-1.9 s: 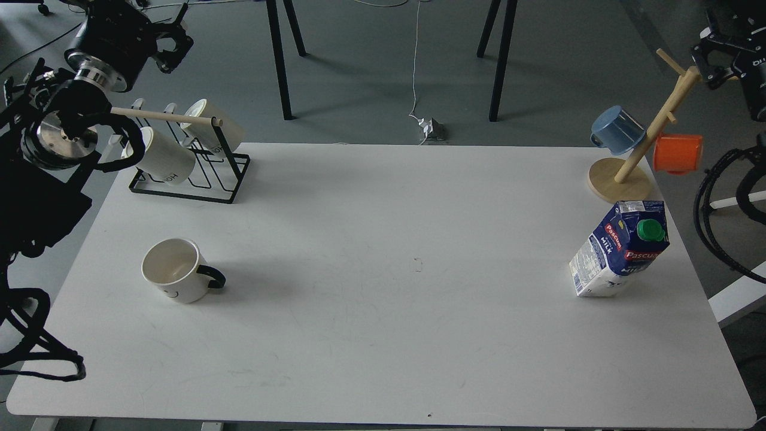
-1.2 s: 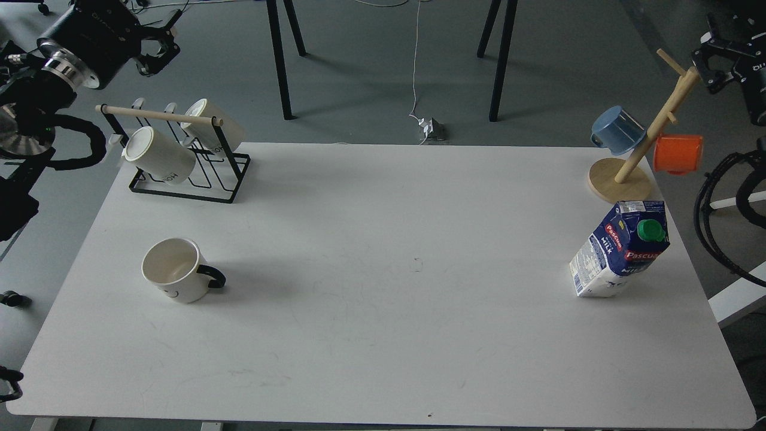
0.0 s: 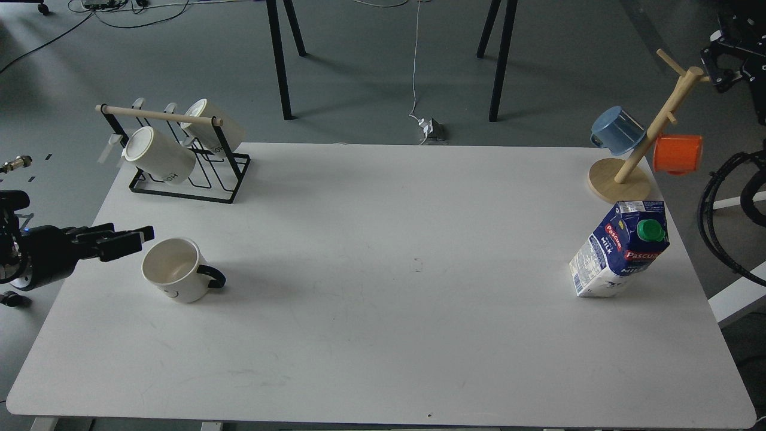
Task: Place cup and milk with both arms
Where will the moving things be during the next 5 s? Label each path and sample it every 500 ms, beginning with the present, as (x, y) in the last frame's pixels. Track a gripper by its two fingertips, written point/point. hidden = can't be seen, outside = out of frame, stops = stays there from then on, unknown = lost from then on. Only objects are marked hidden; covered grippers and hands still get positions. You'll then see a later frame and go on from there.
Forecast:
white mug with black handle: (178, 271) (184, 272) (190, 273) (223, 247) (317, 259) (410, 291) stops
robot's left gripper: (146, 236)/(108, 234) (157, 267)/(128, 260) (165, 262)/(159, 260) (175, 244)/(173, 244) (319, 217)/(317, 216) (391, 262)/(389, 259) (396, 261)/(388, 251) (412, 185)/(382, 176) outside/(248, 34) outside/(159, 32) outside/(136, 26)
robot's right gripper: outside/(724, 22) outside/(726, 22) outside/(725, 23) outside/(727, 24) outside/(741, 24) outside/(758, 16) outside/(758, 16) outside outside/(738, 204) (696, 277)/(638, 299) (655, 286)/(599, 302)

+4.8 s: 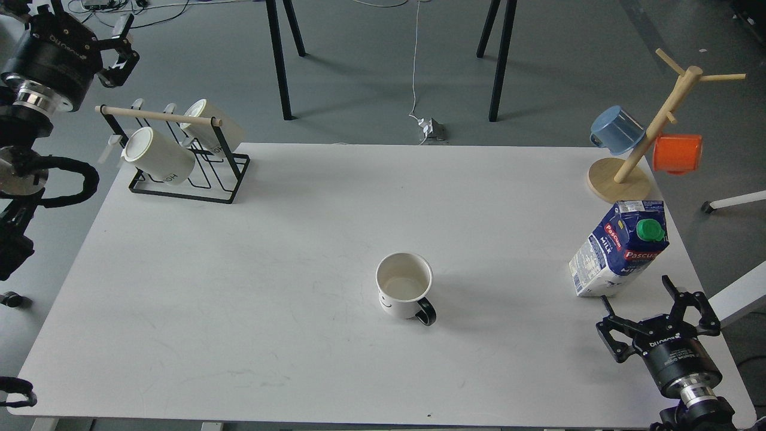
blue and white milk carton: (619, 249) (619, 249) (619, 248) (619, 248) (621, 251) (619, 249) (544, 247) (474, 255) (453, 265) (454, 269) (456, 273)
robot's left gripper: outside/(145, 29) outside/(113, 23) outside/(108, 25) outside/(106, 25) outside/(107, 25) outside/(107, 33) outside/(103, 37) outside/(98, 44) stops
robot's right gripper: (671, 284)/(614, 301) (656, 281)/(599, 295) (661, 265)/(602, 277) (663, 258)/(603, 268) (664, 251)/(613, 258) (656, 240)/(623, 245) (573, 231)/(542, 240) (491, 235)/(460, 247) (477, 253)/(444, 267) (486, 254)/(436, 275) (490, 276)/(439, 297)

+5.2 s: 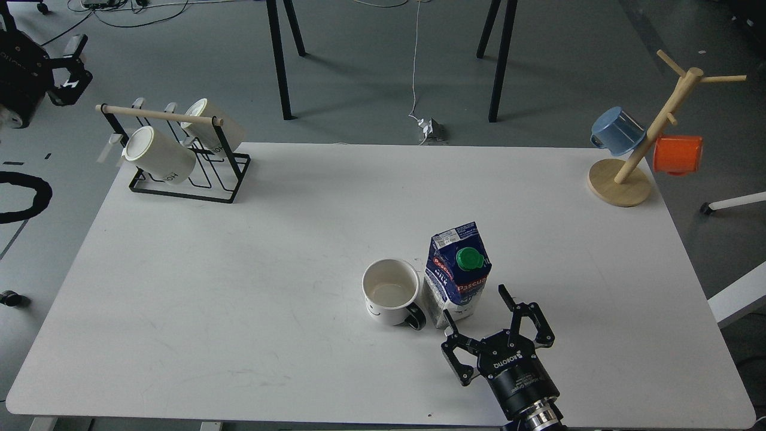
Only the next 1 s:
robot's left gripper: outside/(96, 49) outside/(95, 46) (113, 23)/(163, 71)
robot's right gripper: (503, 297)/(452, 318) (639, 253)/(582, 279) outside/(712, 76)

